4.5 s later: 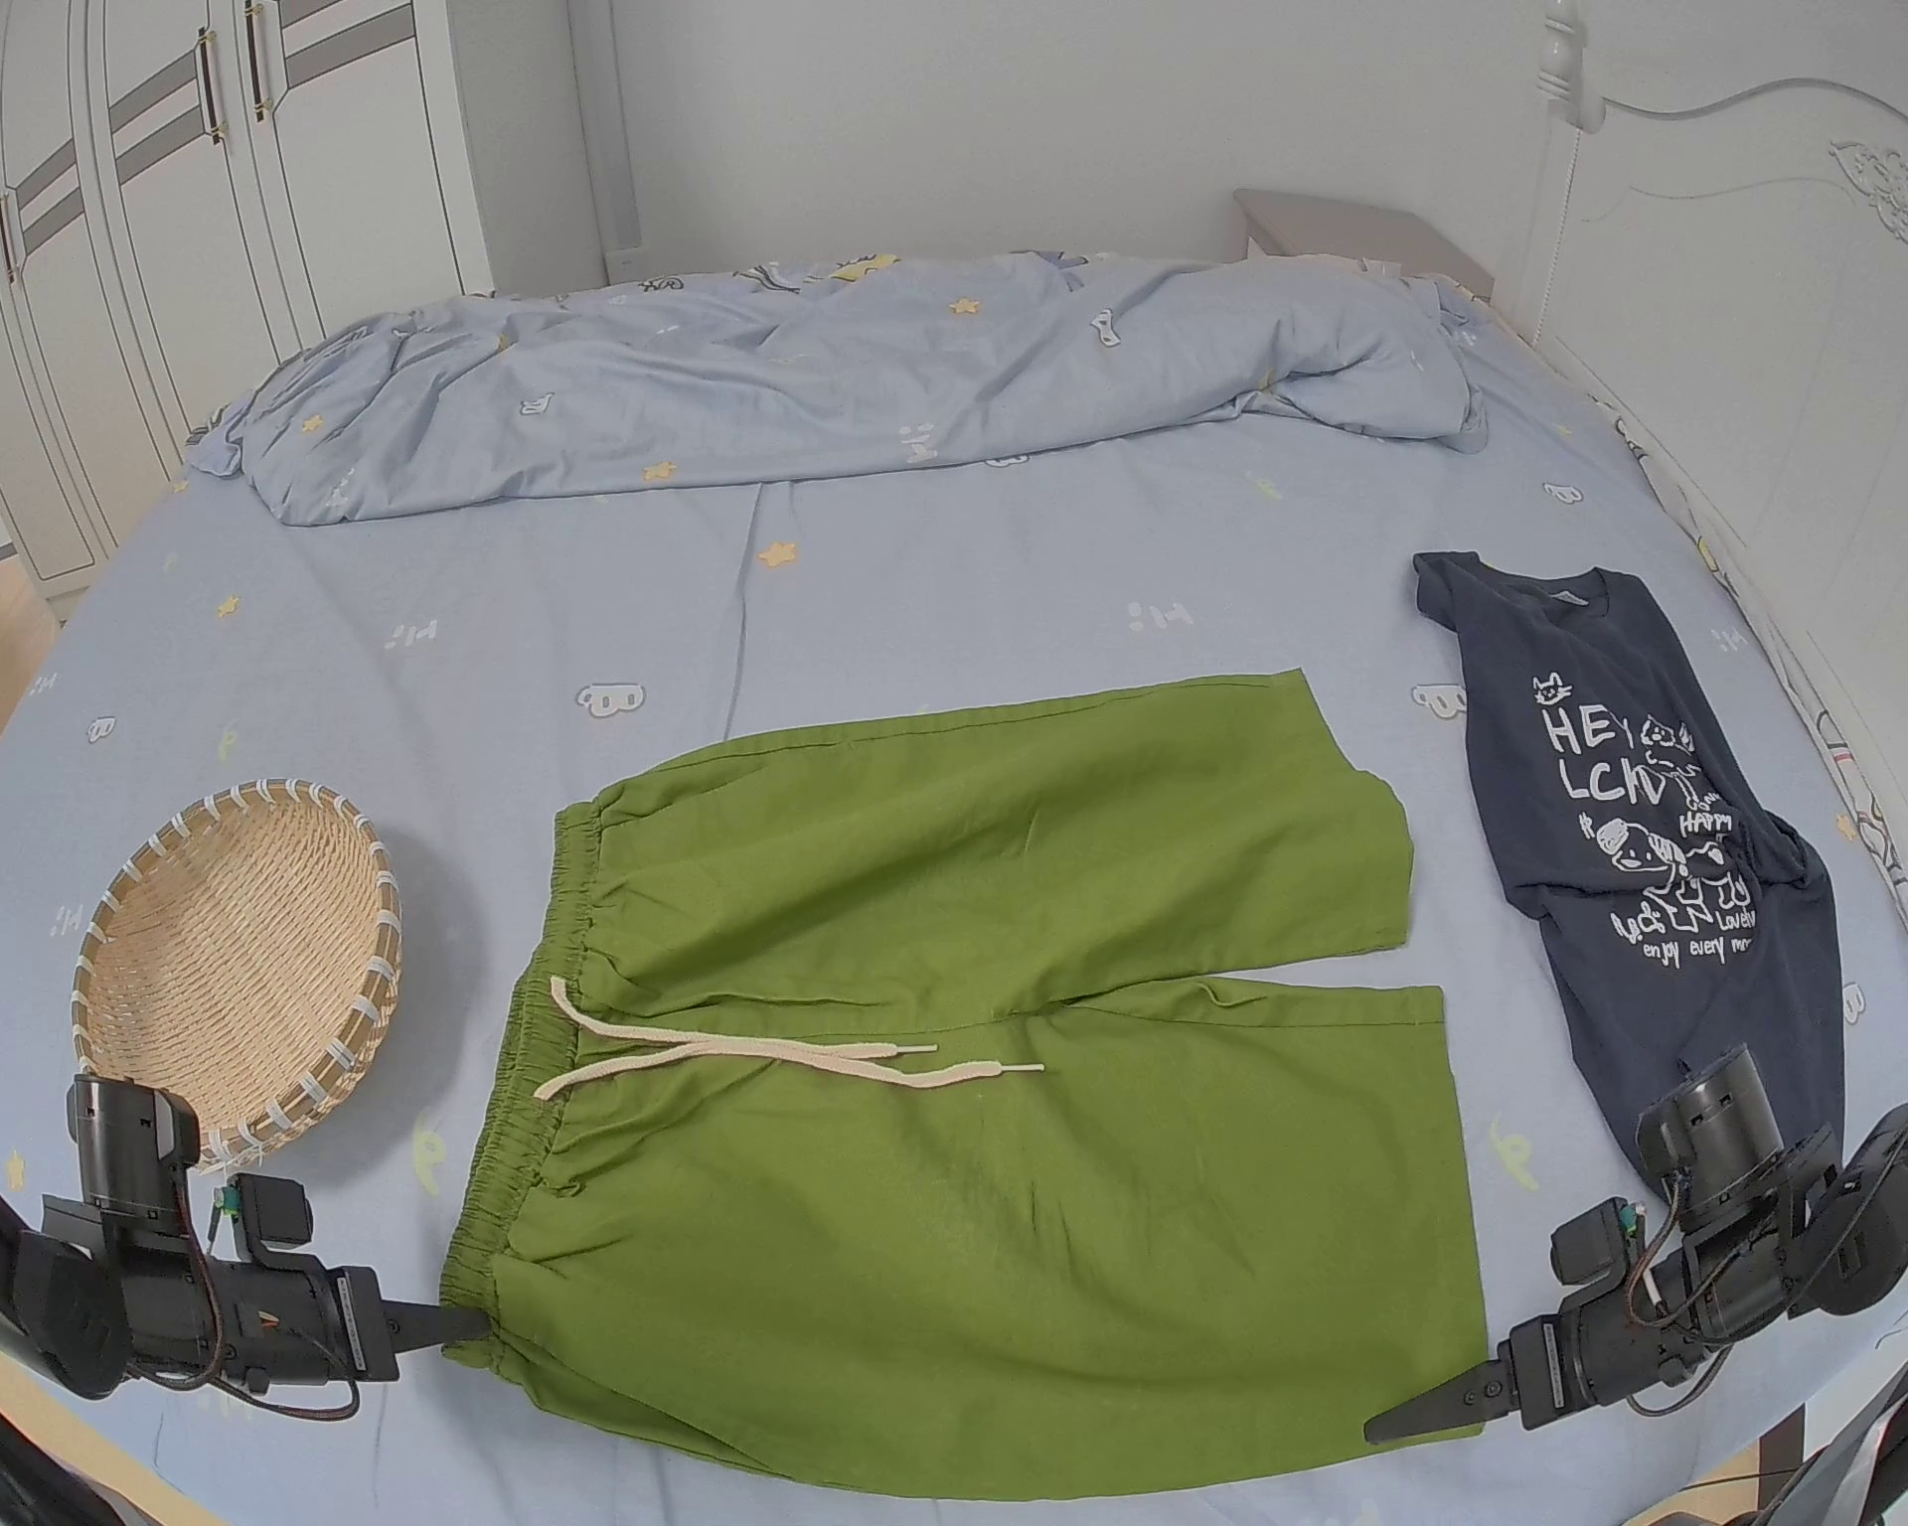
green shorts: (972, 1088) (975, 1056) (978, 1024) (981, 963) (954, 811) (964, 798) (967, 809) (968, 825) (969, 841) (963, 824) (960, 814)
robot's left gripper: (474, 1315)/(482, 1314) (474, 1316)/(482, 1316) (471, 1302)/(479, 1301) (427, 1068)/(435, 1062) (447, 724)/(455, 715) (517, 705)/(525, 697) (545, 733)/(553, 725) (545, 757)/(593, 709) (593, 756)/(684, 664) (612, 664)/(687, 559) (574, 690)/(652, 577)
robot's right gripper: (1371, 1429)/(1462, 1412) (1431, 1404)/(1444, 1402) (1476, 1389)/(1482, 1388) (1506, 1025)/(1513, 1026) (1404, 631)/(1412, 635) (1355, 606)/(1362, 610) (1328, 639)/(1335, 642) (1278, 653)/(1333, 673) (1251, 661)/(1351, 698) (1258, 664)/(1358, 702) (1308, 660)/(1403, 712)

